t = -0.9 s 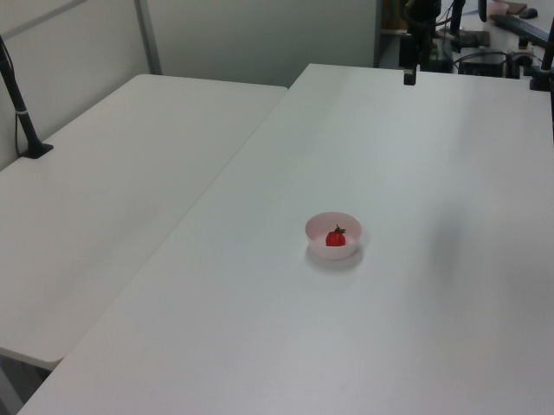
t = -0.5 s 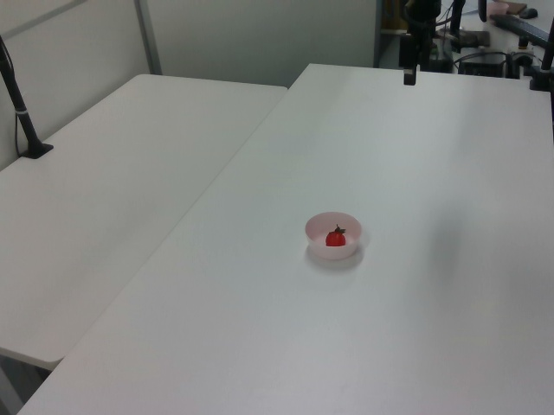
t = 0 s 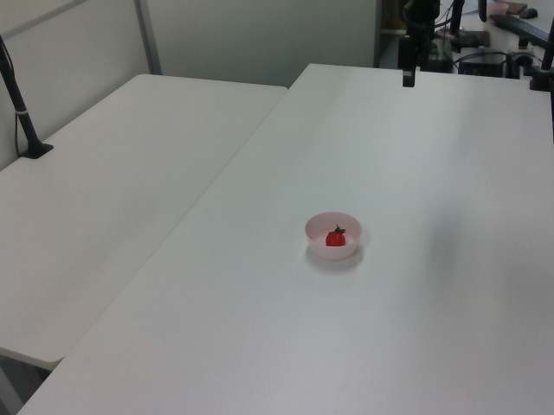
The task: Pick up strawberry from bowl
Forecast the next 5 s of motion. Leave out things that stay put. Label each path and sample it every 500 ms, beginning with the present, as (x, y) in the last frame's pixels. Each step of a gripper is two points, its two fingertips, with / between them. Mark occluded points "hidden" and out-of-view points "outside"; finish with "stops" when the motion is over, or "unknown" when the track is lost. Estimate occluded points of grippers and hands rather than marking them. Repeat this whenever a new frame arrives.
red strawberry: (336, 239) (336, 239) (336, 239) (336, 239) (336, 239) (338, 238) (339, 227) (346, 201) (361, 168) (372, 160) (370, 160)
gripper: (421, 67)/(408, 86) (391, 105)/(379, 122) (347, 168)/(331, 187) (342, 211)/(323, 226) (346, 227)/(327, 244) (345, 232)/(325, 250) (338, 230)/(327, 240) (340, 208)/(330, 217) (358, 158)/(354, 168) (368, 157)/(364, 168) (373, 115)/(363, 137)

